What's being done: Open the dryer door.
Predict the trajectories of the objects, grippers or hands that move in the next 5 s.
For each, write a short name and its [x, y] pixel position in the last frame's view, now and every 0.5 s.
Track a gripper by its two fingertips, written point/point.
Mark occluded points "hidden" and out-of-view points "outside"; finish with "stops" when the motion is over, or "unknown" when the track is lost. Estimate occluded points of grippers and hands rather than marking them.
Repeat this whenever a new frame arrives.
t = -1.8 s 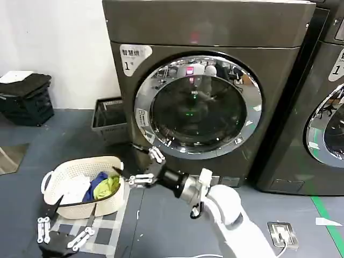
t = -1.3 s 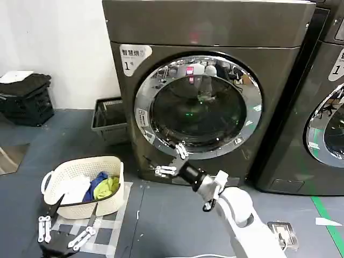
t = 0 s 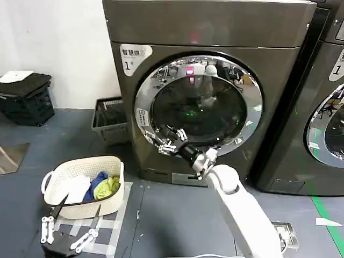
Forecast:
round chrome and glass dryer door: [198, 107] [198, 107] [198, 107] [198, 107] [198, 107] [197, 109] [194, 111] [193, 116] [195, 124] [199, 131] [205, 138]
left gripper: [69, 193]/[101, 204] [69, 194]/[101, 205] [69, 195]/[102, 206] [69, 197]/[101, 206] [69, 197]/[101, 207] [69, 196]/[101, 207] [68, 196]/[100, 206] [69, 194]/[100, 205] [71, 189]/[101, 201] [79, 173]/[107, 186] [96, 156]/[121, 170]
right gripper: [149, 137]/[167, 125] [146, 132]/[163, 121] [142, 128]/[159, 118] [137, 126]/[153, 116] [132, 125]/[149, 115] [130, 132]/[146, 120] [128, 142]/[144, 128] [131, 154]/[145, 137] [141, 170]/[151, 146] [153, 187]/[161, 158] [171, 199]/[176, 168]

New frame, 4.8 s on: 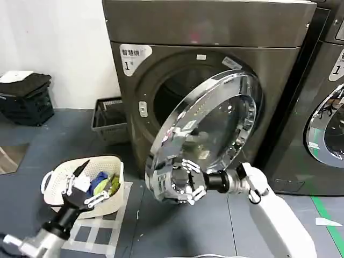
round chrome and glass dryer door: [203, 136] [208, 141] [211, 143] [214, 146] [217, 149] [236, 158] [262, 167] [296, 170] [311, 166] [319, 156] [322, 146]
left gripper: [89, 160]/[115, 173] [106, 150]/[130, 165] [124, 143]/[145, 160] [146, 138]/[164, 159] [174, 136]/[190, 164] [201, 137]/[216, 168] [231, 142]/[243, 174] [257, 144]/[272, 172] [277, 141]/[294, 166] [279, 137]/[298, 159] [274, 135]/[293, 156]
right gripper: [163, 199]/[168, 167] [184, 199]/[187, 170] [227, 209]/[235, 180] [253, 215]/[263, 186] outside outside outside outside outside outside outside

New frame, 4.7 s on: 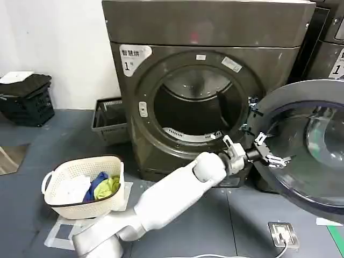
round chrome and glass dryer door: [321, 152] [324, 142] stops
left gripper: [276, 135]/[296, 156] [273, 135]/[292, 155] [283, 141]/[301, 164] [244, 150]/[261, 174] [194, 158]/[207, 184] [138, 164]/[150, 188] [113, 170]/[112, 188] [89, 175]/[74, 189] [81, 182]/[64, 191] [105, 180]/[87, 189] [98, 176]/[79, 184]

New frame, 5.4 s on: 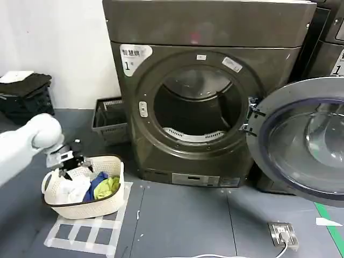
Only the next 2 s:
left gripper: [93, 173]/[73, 181] [88, 167]/[67, 176] [83, 163]/[62, 172] [81, 164]/[60, 173] [80, 164]/[59, 174]

